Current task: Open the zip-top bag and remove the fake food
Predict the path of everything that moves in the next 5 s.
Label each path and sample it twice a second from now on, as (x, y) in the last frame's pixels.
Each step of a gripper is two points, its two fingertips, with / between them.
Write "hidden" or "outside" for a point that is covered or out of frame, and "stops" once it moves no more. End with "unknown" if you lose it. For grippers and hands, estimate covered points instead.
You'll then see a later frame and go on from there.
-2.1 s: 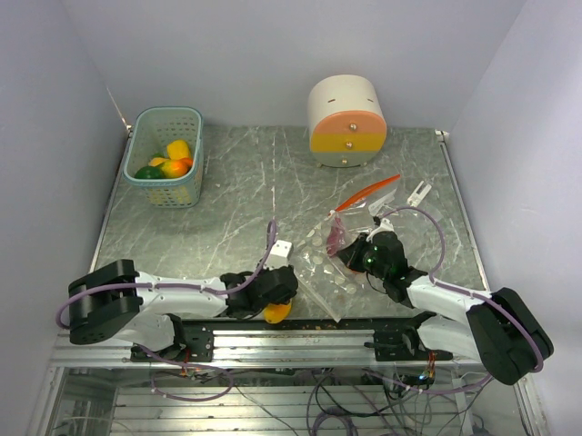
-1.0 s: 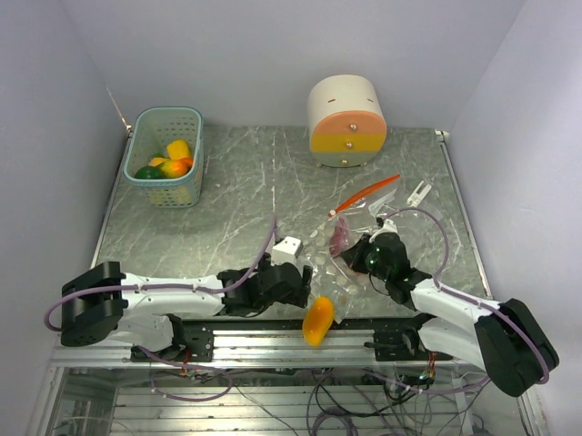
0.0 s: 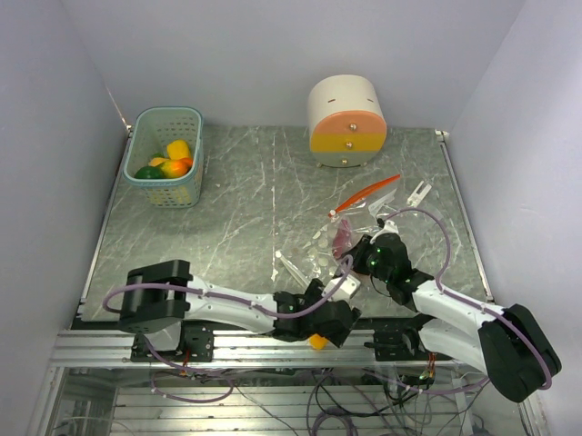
yellow-orange fake mango: (326, 327) (324, 326) (296, 280) (251, 202) (213, 151) (188, 146) (166, 143) stops
robot's left gripper: (320, 307)/(345, 327) (317, 315)/(333, 328) (302, 280)/(321, 291) (249, 181)/(272, 181) (184, 134)/(204, 126) (160, 138)/(184, 121) (230, 177)/(258, 170) (296, 279)/(317, 286) (266, 279)/(278, 280) (250, 281)/(266, 281) (269, 290)/(284, 291)
robot's right gripper: (343, 255)/(346, 256) (343, 255)/(346, 256) (343, 255)/(346, 256) (341, 255)/(344, 255) (342, 253)/(345, 254) (340, 253)/(343, 253) (341, 253)/(344, 254) (342, 248)/(353, 251) (320, 266)/(334, 263) (305, 286)/(319, 279) (309, 271)/(310, 271)

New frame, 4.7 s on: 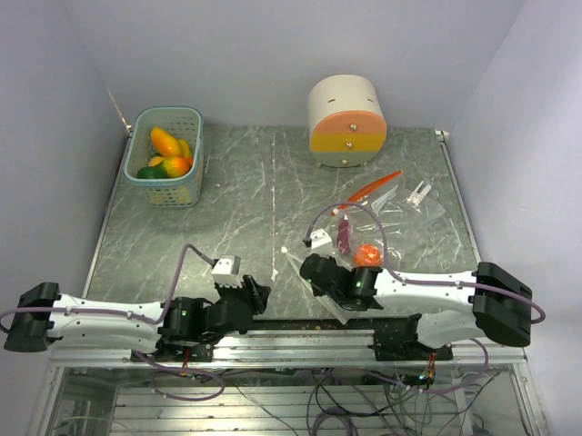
purple fake sweet potato: (345, 235) (341, 235) (336, 239) (330, 243) (333, 246) (343, 246) (347, 245) stops
small orange fake pumpkin: (367, 256) (356, 259) hidden hidden hidden (359, 270) (361, 270) (361, 274) (360, 278) (358, 283) hidden
robot's left gripper: (252, 285)/(268, 285) (283, 286)/(293, 287) (292, 268)/(294, 268) (301, 262)/(304, 262) (304, 267)/(313, 267) (305, 267)/(322, 266) (310, 268)/(327, 268) (315, 270)/(331, 270) (313, 276)/(328, 277) (313, 270)/(329, 271) (310, 270)/(327, 272)
robot's right gripper: (312, 277)/(313, 276) (305, 268)/(306, 267) (303, 269)/(304, 268) (306, 268)/(307, 268) (304, 267)/(305, 266) (323, 257)/(347, 252) (355, 249)/(379, 254) (347, 265)/(348, 265) (344, 248)/(360, 251) (352, 274)/(354, 275) (340, 283)/(342, 283)

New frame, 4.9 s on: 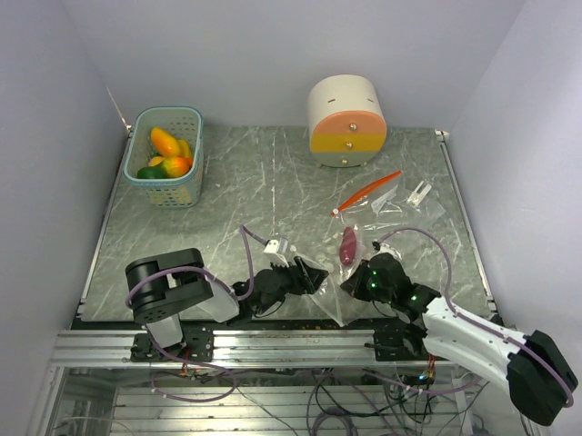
robot's left gripper: (311, 269)/(327, 272) (309, 271)/(326, 274) (311, 276)/(318, 278) (316, 291)/(316, 291) (312, 296)/(312, 296) (327, 289)/(327, 289) (323, 290)/(323, 290) (318, 297)/(318, 297) (315, 294)/(315, 294) (325, 280)/(325, 280) (320, 287)/(320, 287)
robot's right gripper: (342, 285)/(343, 286) (342, 240)/(362, 244) (353, 248)/(374, 253) (353, 249)/(373, 254) (353, 250)/(373, 255) (353, 249)/(373, 254) (351, 249)/(371, 253) (347, 247)/(367, 251) (345, 246)/(366, 251) (358, 225)/(385, 234) (366, 227)/(391, 237)

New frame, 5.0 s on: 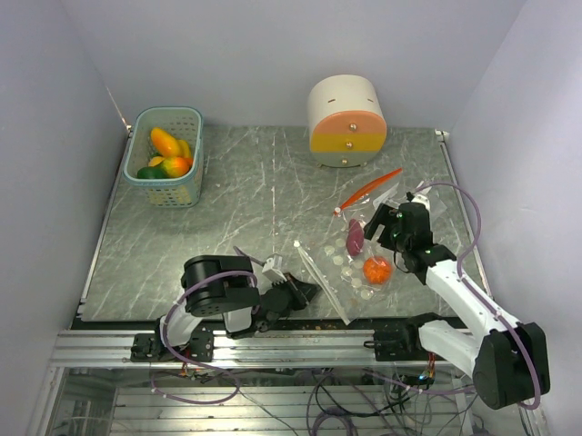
purple fake sweet potato: (355, 237) (355, 237) (355, 237) (355, 237) (355, 237) (356, 237) (356, 237) (356, 238) (356, 239) (357, 245) (359, 252)
robot's left gripper: (321, 287)/(321, 287) (319, 295)/(319, 295) (326, 289)/(326, 289) (329, 287)/(329, 287) (328, 288)/(328, 288) (324, 292)/(324, 292) (330, 284)/(330, 284) (332, 278)/(336, 277) (331, 271)/(341, 270) stops
robot's right gripper: (366, 227)/(390, 237) (365, 229)/(389, 239) (364, 230)/(387, 239) (365, 229)/(388, 239) (365, 229)/(388, 238) (364, 229)/(387, 238) (364, 230)/(387, 239) (366, 232)/(378, 237) (366, 231)/(367, 232) (364, 226)/(365, 226) (362, 231)/(364, 232)

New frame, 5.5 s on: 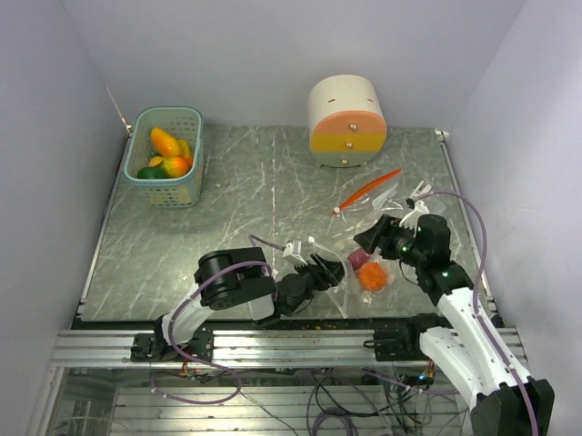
purple fake sweet potato: (360, 258) (367, 259) (374, 255) (373, 255) (363, 253) (354, 242) (351, 238) (348, 245) (342, 246) (339, 245) (337, 243)
small orange fake pumpkin: (373, 276) (377, 279) (382, 277) (382, 277) (374, 274) (368, 255) (368, 252) (366, 262) (379, 264) stops
clear zip-top bag with white dots: (356, 265) (359, 265) (362, 265) (361, 265) (354, 264) (355, 247) (352, 242) (351, 252) stops
robot's left gripper: (334, 268)/(347, 265) (335, 266)/(350, 263) (336, 267)/(342, 266) (338, 268)/(338, 268) (333, 271)/(338, 269) (343, 270)/(353, 267) (339, 270)/(350, 267) (338, 269)/(349, 267) (327, 269)/(339, 268) (317, 259)/(333, 262) (318, 256)/(338, 263)
robot's right gripper: (355, 237)/(373, 240) (362, 236)/(384, 242) (375, 225)/(400, 235) (370, 242)/(386, 250) (374, 245)/(375, 246) (355, 233)/(355, 233) (360, 231)/(360, 232) (351, 245)/(352, 246) (347, 241)/(364, 249) (346, 238)/(354, 241) (345, 241)/(351, 243)

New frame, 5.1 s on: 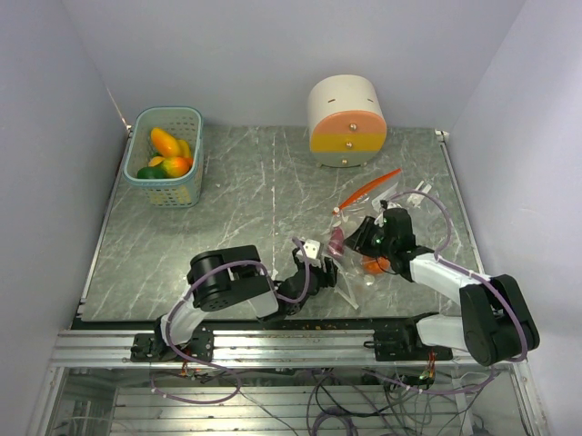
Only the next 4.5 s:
purple fake sweet potato: (336, 243) (332, 243) (322, 251) (317, 263) (271, 209) hidden hidden (177, 148) stops
small orange fake pumpkin: (376, 262) (373, 262) (372, 262) (372, 260) (372, 260) (373, 260) (375, 260) (377, 259) (375, 255) (368, 246)
robot's left gripper: (319, 255)/(338, 261) (326, 253)/(340, 258) (312, 261)/(324, 265) (310, 270)/(322, 276) (259, 217)/(274, 218) (185, 154)/(200, 148) (168, 154)/(195, 142) (241, 211)/(270, 210) (289, 277)/(313, 284) (293, 289)/(315, 296)
robot's right gripper: (344, 241)/(349, 244) (340, 243)/(345, 245) (342, 244)/(345, 245) (344, 241)/(347, 242) (343, 241)/(346, 242) (344, 242)/(346, 243) (341, 242)/(344, 243) (348, 224)/(365, 230) (379, 245)/(390, 251) (372, 249)/(374, 250)

